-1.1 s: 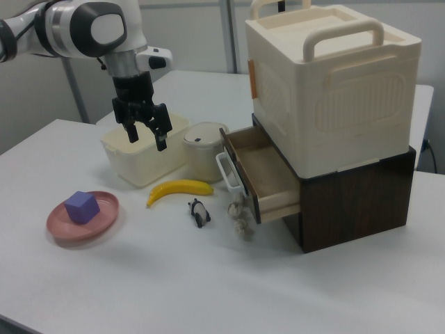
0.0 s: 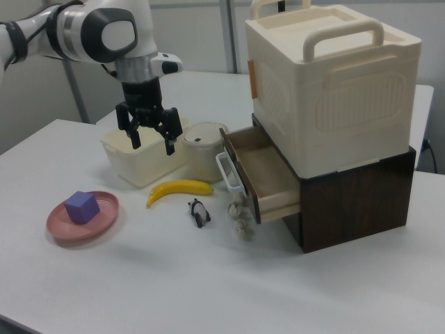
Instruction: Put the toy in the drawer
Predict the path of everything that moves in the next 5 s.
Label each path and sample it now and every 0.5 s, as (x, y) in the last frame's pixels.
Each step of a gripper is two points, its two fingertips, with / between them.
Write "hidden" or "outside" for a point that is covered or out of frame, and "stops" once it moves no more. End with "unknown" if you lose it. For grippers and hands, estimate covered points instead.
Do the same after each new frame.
toy panda: (200, 212) (200, 212) (200, 212) (200, 212) (200, 212) (200, 212) (199, 212) (197, 211) (205, 198) (222, 171) (239, 144)
gripper: (170, 153)/(139, 148) (179, 158)/(144, 156) (185, 160)/(149, 159) (191, 160)/(155, 160) (192, 172)/(157, 174) (199, 188)/(167, 192) (208, 202)/(182, 209) (206, 211)/(190, 216) (200, 206)/(187, 209) (193, 155)/(180, 159) (246, 145)/(232, 149)

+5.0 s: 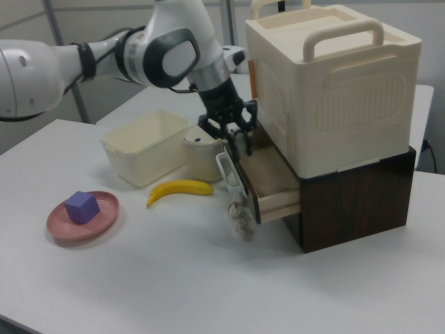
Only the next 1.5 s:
toy panda: (240, 143) (252, 157) (264, 172) (270, 180)
gripper: (249, 144)/(234, 148) (273, 157)/(251, 162) (233, 133)/(202, 132) (166, 125)/(140, 115)

